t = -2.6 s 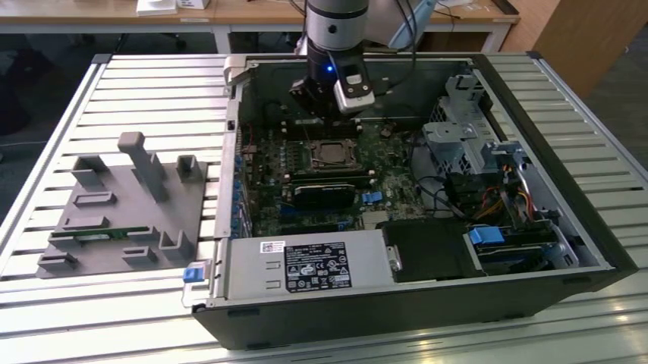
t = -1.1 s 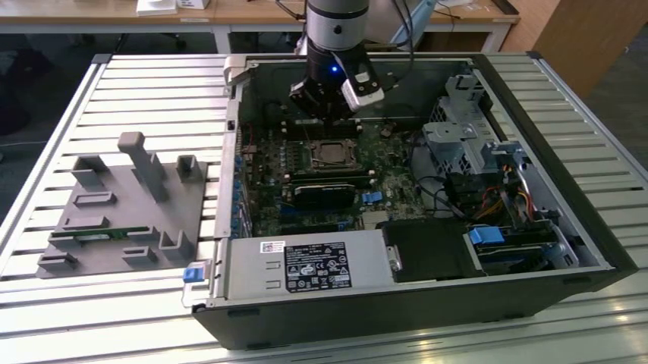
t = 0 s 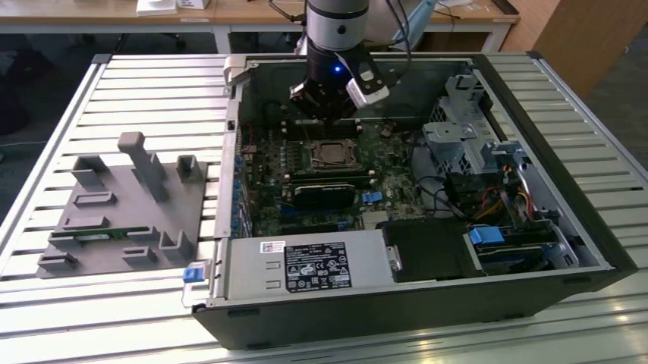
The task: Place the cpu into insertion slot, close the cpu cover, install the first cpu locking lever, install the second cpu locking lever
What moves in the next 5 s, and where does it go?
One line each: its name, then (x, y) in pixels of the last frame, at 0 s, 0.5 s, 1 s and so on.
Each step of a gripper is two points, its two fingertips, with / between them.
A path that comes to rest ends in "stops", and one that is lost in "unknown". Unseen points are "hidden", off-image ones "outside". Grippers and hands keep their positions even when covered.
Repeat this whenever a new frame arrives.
gripper: (328, 138)/(326, 138) (327, 138)/(326, 138) (324, 138)/(323, 138) (324, 137)/(323, 137) (324, 136)/(323, 136) (324, 136)/(323, 136) (322, 136)/(320, 136) (316, 136)/(315, 137) (310, 137)/(309, 137) (307, 137)/(305, 137) (302, 137)/(300, 137)

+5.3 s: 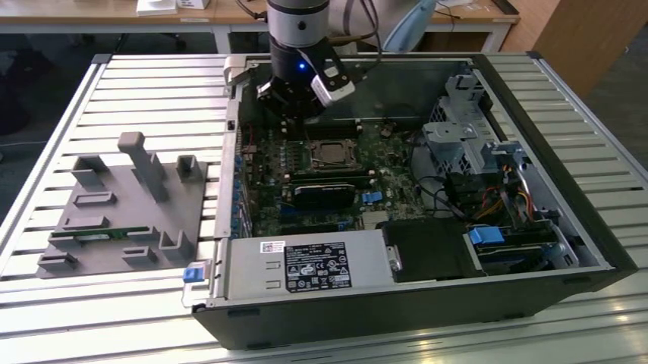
metal cpu locking lever: (307, 131) (307, 131) (307, 131) (307, 131) (307, 131) (308, 130) (314, 130) (328, 132) stops
gripper: (300, 137)/(299, 137) (298, 135)/(296, 135) (296, 132)/(295, 132) (295, 128)/(294, 128) (295, 127)/(294, 127) (299, 127)/(298, 127) (308, 126)/(307, 126) (318, 126)/(317, 126) stops

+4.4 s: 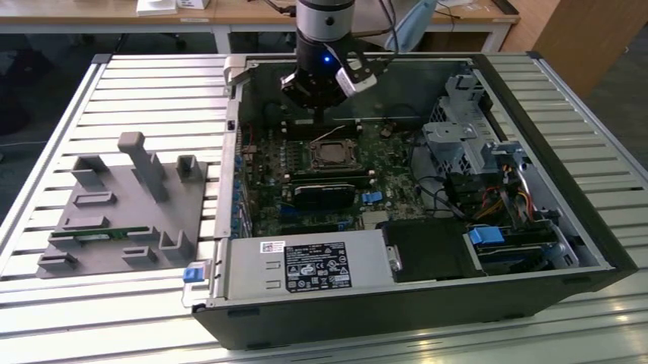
gripper: (318, 126)/(317, 126) (320, 128)/(319, 128) (323, 129)/(322, 129) (324, 131)/(322, 131) (325, 132)/(324, 132) (326, 132)/(325, 132) (328, 133)/(327, 133) (329, 133)/(328, 133) (331, 133)/(330, 133) stops

